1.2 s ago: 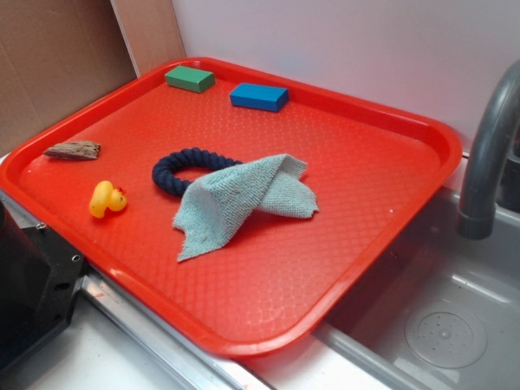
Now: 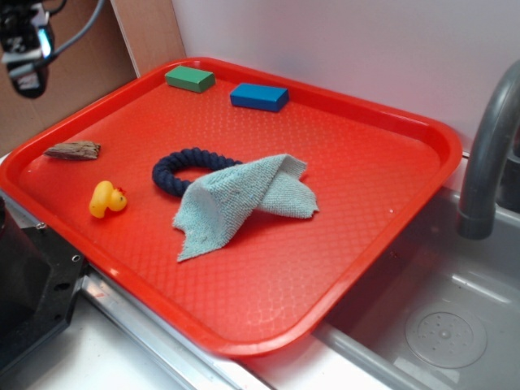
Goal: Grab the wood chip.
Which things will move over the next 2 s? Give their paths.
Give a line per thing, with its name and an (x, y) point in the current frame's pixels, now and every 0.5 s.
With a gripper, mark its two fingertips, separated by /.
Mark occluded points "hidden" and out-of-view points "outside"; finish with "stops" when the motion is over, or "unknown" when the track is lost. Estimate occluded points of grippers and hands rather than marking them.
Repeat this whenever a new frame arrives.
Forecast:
brown wood chip: (74, 150) (74, 150) (74, 150) (71, 152) (62, 147)
black robot gripper: (32, 97)/(43, 65) (41, 142)/(55, 105) (63, 170)/(78, 132) (72, 179)/(84, 152) (69, 170)/(75, 153)

